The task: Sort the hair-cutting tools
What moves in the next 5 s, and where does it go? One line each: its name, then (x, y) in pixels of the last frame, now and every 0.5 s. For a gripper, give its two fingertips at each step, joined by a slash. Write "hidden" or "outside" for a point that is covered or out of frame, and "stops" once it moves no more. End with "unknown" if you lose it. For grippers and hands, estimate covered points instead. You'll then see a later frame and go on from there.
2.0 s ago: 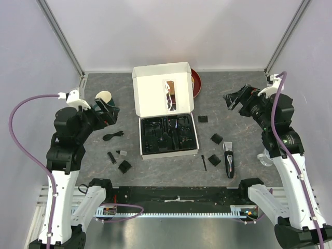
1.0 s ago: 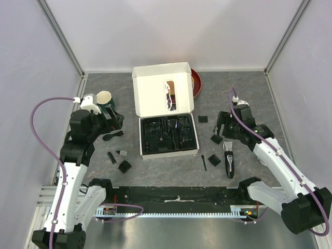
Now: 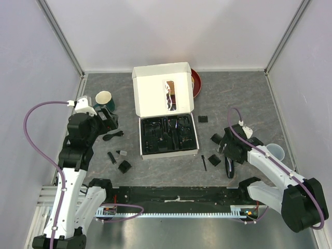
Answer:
black and silver hair clipper: (229, 160) (227, 159) (223, 153) (199, 130) (179, 127) (171, 128) (172, 130) (173, 132) (174, 134) stops
robot's left gripper: (100, 120)/(116, 115) (99, 120)/(115, 115) (99, 120)/(115, 115) (108, 122)/(123, 119) (111, 128)/(126, 125) (111, 131)/(126, 128) stops
robot's right gripper: (220, 152)/(233, 159) (222, 154)/(232, 159) (223, 148)/(229, 150) (192, 125)/(198, 126) (168, 124)/(175, 122) (167, 124)/(174, 123) (170, 126)/(176, 125) (171, 129)/(178, 128) (169, 129)/(178, 128) (169, 125)/(177, 125) (175, 124)/(178, 124)

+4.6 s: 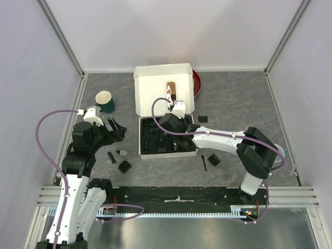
bundled black cable: hidden hidden hidden hidden hidden hidden (113, 136) (113, 136) (113, 134) (118, 125) (136, 116)
robot's left gripper: (110, 131)/(125, 128) (110, 131)/(125, 128) (110, 131)/(125, 128) (109, 131)/(125, 128) (108, 132)/(124, 127) (107, 139)/(116, 125) (108, 140)/(113, 126) (108, 139)/(112, 128) (111, 135)/(112, 134) (117, 125)/(117, 125) (138, 112)/(138, 112)
robot's right gripper: (169, 125)/(178, 125) (175, 124)/(178, 124) (175, 123)/(181, 123) (195, 128)/(211, 130) (204, 133)/(222, 136) (203, 136)/(221, 139) (205, 137)/(223, 141) (208, 137)/(225, 141) stops

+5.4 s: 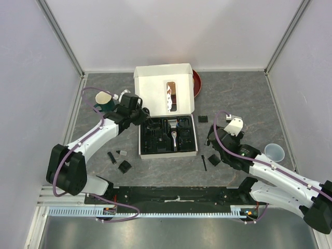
bundled black cable: (147, 119) (150, 126) stops
black cylindrical battery: (112, 158) (112, 158) (112, 158) (112, 158) (112, 158) (112, 158) (112, 158) (112, 158) (114, 155) (120, 140) (135, 130)
robot's left gripper: (149, 116)/(149, 116) (153, 126)/(153, 126) (153, 126)/(153, 126) (147, 126)/(155, 115) (120, 134)/(129, 120) (106, 152)/(113, 141) (103, 161)/(109, 150) (106, 159)/(110, 152) (109, 154)/(109, 154) (108, 134)/(108, 134) (144, 120)/(144, 120)
robot's right gripper: (209, 136)/(227, 140) (210, 136)/(227, 141) (211, 136)/(228, 141) (211, 136)/(229, 141) (208, 138)/(226, 142) (204, 141)/(221, 144) stops

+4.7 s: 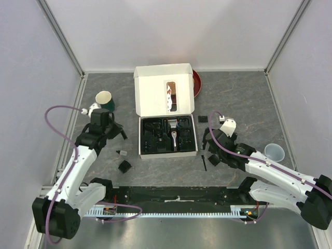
black cylindrical battery: (122, 133) (143, 128) (162, 123) (165, 125) (165, 126) (165, 127) (165, 127) (165, 127) (165, 127) (165, 127) hidden
robot's left gripper: (121, 127)/(121, 127) (151, 114)/(151, 114) (163, 112)/(163, 112) (166, 117)/(166, 117) (166, 119)/(166, 119) (163, 121)/(167, 120) (158, 114)/(165, 113) (137, 119)/(145, 117) (136, 123)/(145, 122) stops
robot's right gripper: (203, 141)/(221, 144) (203, 141)/(221, 145) (203, 141)/(220, 145) (202, 141)/(219, 146) (201, 141)/(218, 145) (200, 137)/(217, 142) (192, 132)/(204, 133) (173, 130)/(173, 130) (163, 128)/(165, 128) (163, 126)/(165, 125) (164, 125)/(165, 125)

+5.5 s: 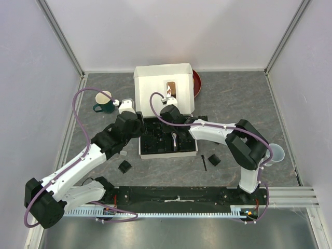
small clear oil bottle with black cap: (122, 153) (122, 153) hidden (122, 153) (122, 153) (126, 144) (136, 135) (143, 140) (145, 145) stops
robot's left gripper: (135, 127)/(146, 125) (130, 129)/(147, 127) (120, 150)/(134, 142) (113, 159)/(124, 148) (120, 155)/(124, 149) (122, 149)/(122, 149) (139, 132)/(139, 132) (151, 137)/(151, 137) (146, 142)/(146, 142) (145, 144)/(148, 144) (141, 142)/(145, 142)
robot's right gripper: (163, 125)/(165, 125) (163, 121)/(179, 119) (177, 130)/(194, 130) (177, 132)/(194, 132) (178, 132)/(194, 132) stops

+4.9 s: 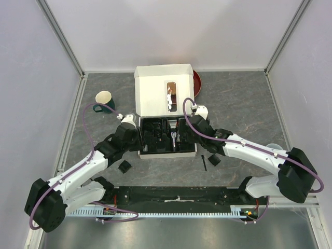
robot's left gripper: (141, 142)/(146, 142) (144, 143)/(145, 143) (145, 143)/(145, 143) (136, 138)/(140, 137) (118, 155)/(127, 150) (114, 166)/(129, 156) (116, 169)/(130, 159) (118, 169)/(130, 161) (121, 166)/(129, 161) (123, 158)/(128, 154) (118, 163)/(131, 154)

